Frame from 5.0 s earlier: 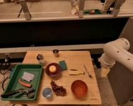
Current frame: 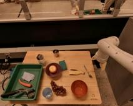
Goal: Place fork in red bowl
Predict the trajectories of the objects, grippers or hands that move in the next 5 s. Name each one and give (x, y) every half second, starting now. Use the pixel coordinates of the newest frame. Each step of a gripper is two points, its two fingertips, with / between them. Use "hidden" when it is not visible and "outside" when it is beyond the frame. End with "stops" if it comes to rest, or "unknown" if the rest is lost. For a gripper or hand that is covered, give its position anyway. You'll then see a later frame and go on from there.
robot's right gripper: (102, 71)/(90, 60) (102, 70)/(90, 61) (102, 70)/(90, 61) (102, 70)/(89, 62) (102, 70)/(89, 62) (101, 71)/(88, 63) (100, 71)/(87, 64) (99, 72)/(87, 65) (99, 72)/(86, 65) (98, 73)/(86, 66) (98, 72)/(84, 67)

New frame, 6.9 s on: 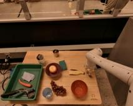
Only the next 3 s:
metal fork: (88, 71) (88, 71) (89, 70) (89, 70) (89, 69) (89, 69) (90, 69)
robot's right gripper: (91, 73)/(84, 71) (91, 73)/(83, 71) (92, 72)/(82, 71) (91, 73)/(84, 72) (87, 73)/(87, 73) (89, 71)/(88, 71) (90, 70)/(89, 70)

